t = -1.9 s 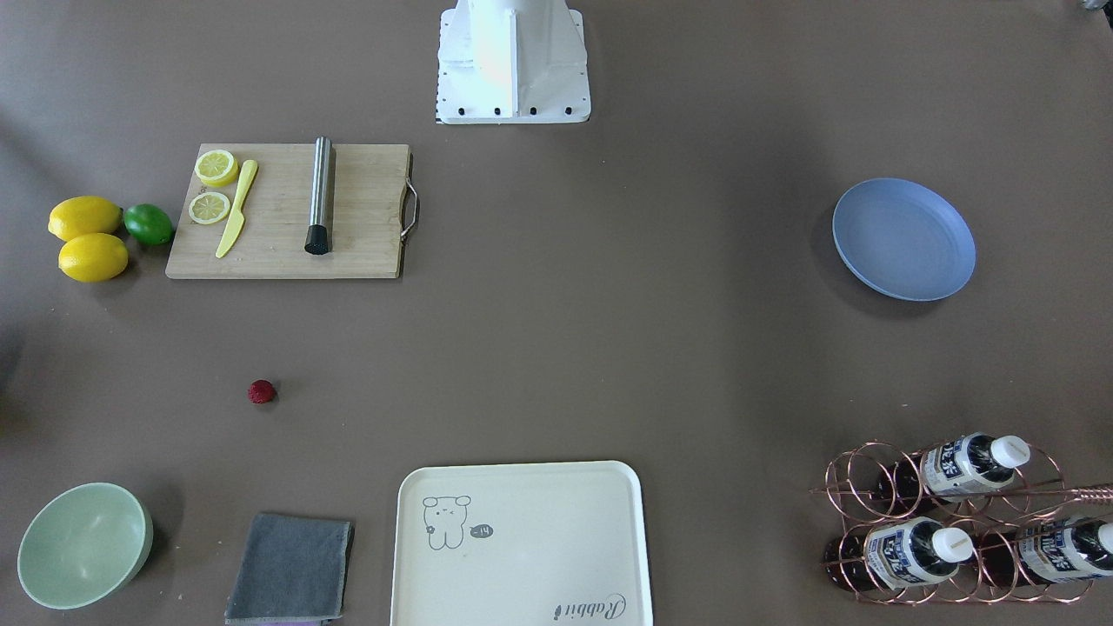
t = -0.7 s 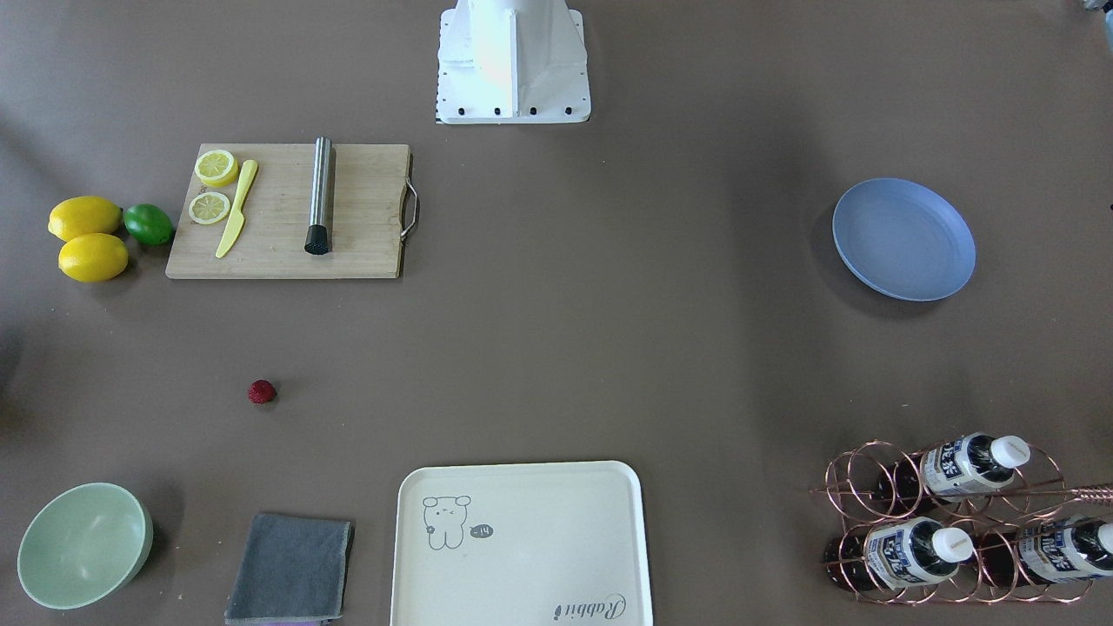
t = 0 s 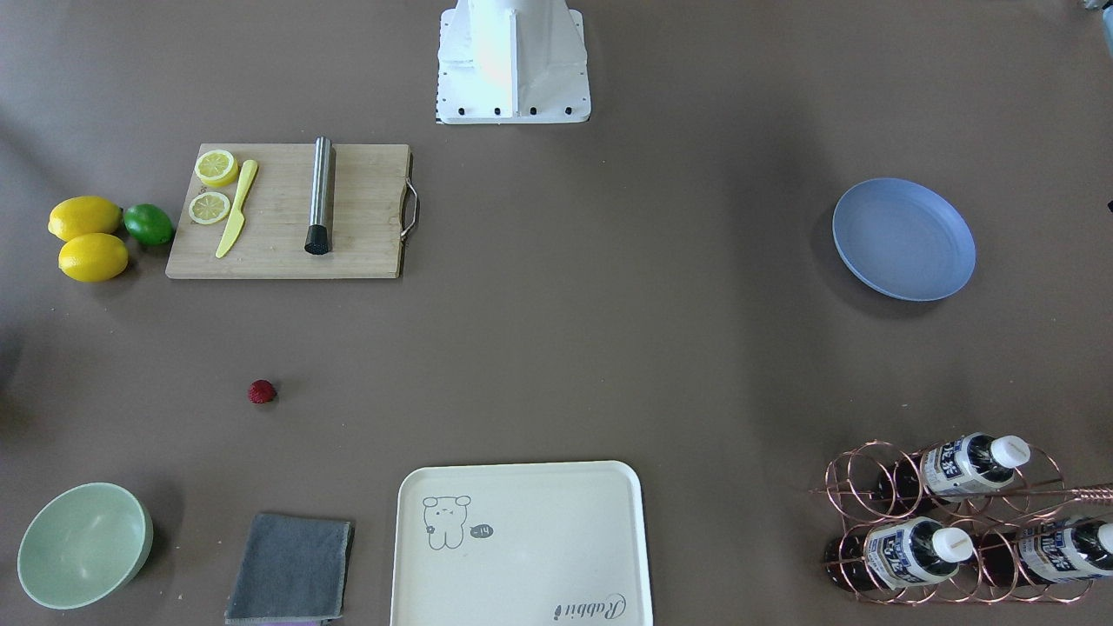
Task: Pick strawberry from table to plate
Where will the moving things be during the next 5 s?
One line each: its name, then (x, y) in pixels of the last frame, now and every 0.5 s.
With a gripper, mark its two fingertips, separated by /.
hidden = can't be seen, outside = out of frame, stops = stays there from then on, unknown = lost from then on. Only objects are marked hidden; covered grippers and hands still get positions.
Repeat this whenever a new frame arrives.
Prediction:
blue plate: (904, 238) (904, 238) (904, 238) (904, 238) (904, 238) (904, 238) (901, 239) (880, 246) (811, 258) (681, 260) (550, 262)
robot's left gripper: outside outside/(1111, 212) outside/(1054, 235) (1034, 276)/(984, 273) (994, 276)/(950, 271) (983, 263)/(945, 257) (964, 261)/(945, 258) (950, 256)/(945, 255) (889, 267)/(886, 266) (732, 262)/(730, 262) (595, 246)/(593, 246)

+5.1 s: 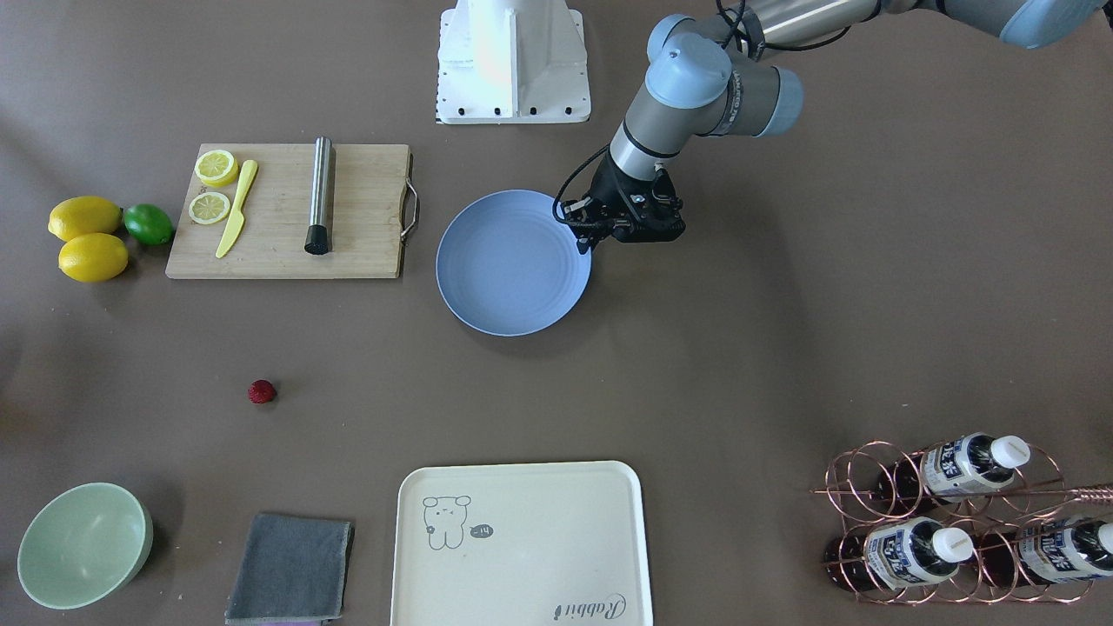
red strawberry: (261, 391) (261, 391) (261, 391) (261, 391) (261, 391) (261, 391) (335, 352) (422, 306) (486, 273) (497, 272) (502, 271)
robot's left gripper: (584, 250)/(582, 250) (582, 270)/(570, 270) (627, 264)/(577, 266) (721, 261)/(664, 262) (800, 253)/(743, 253) (804, 251)/(746, 250) (803, 248)/(745, 248) (810, 252)/(751, 248) (890, 283)/(827, 274) (910, 285)/(848, 276) (910, 284)/(848, 276)
robot's right gripper: outside outside (62, 296)/outside (221, 363)/(152, 380) (293, 389)/(229, 405) (287, 392)/(240, 403) (288, 391)/(265, 397) (407, 332)/(385, 336) (509, 272)/(488, 275) (516, 276)/(496, 278) (518, 278)/(492, 280)

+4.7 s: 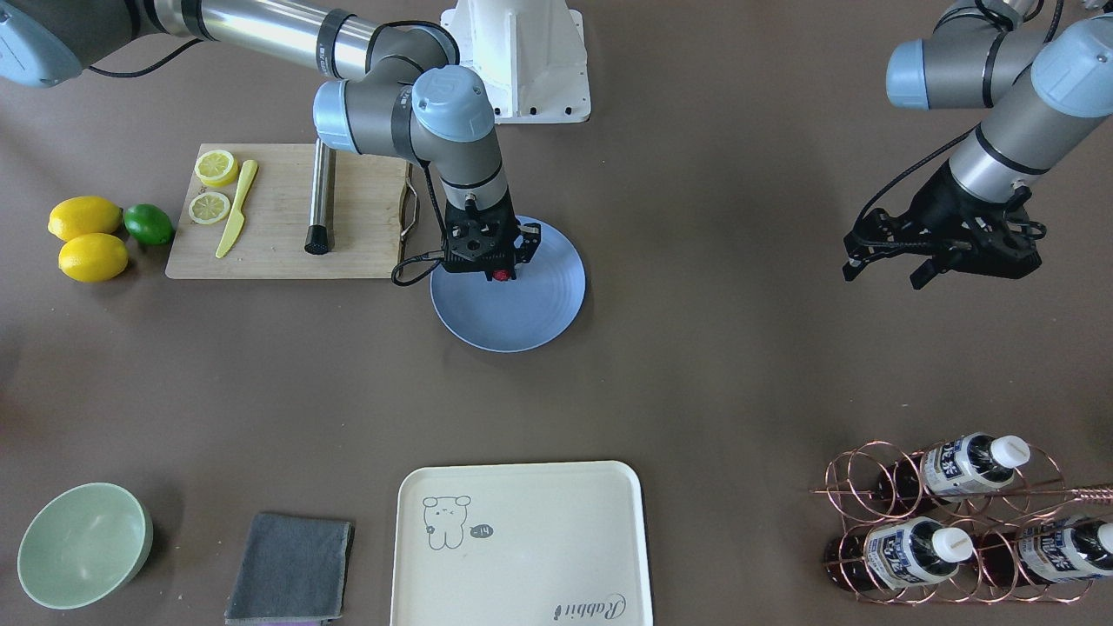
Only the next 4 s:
robot's left gripper: (911, 284)/(848, 276) (911, 283)/(848, 275) (967, 281)/(902, 272) (1044, 250)/(981, 240) (1107, 227)/(1046, 220) outside/(1062, 212) outside/(1066, 211) outside/(1091, 215) outside/(1111, 214)
robot's right gripper: (515, 279)/(494, 280) (526, 276)/(484, 279) (391, 278)/(327, 285) (47, 278)/outside outside outside outside outside outside

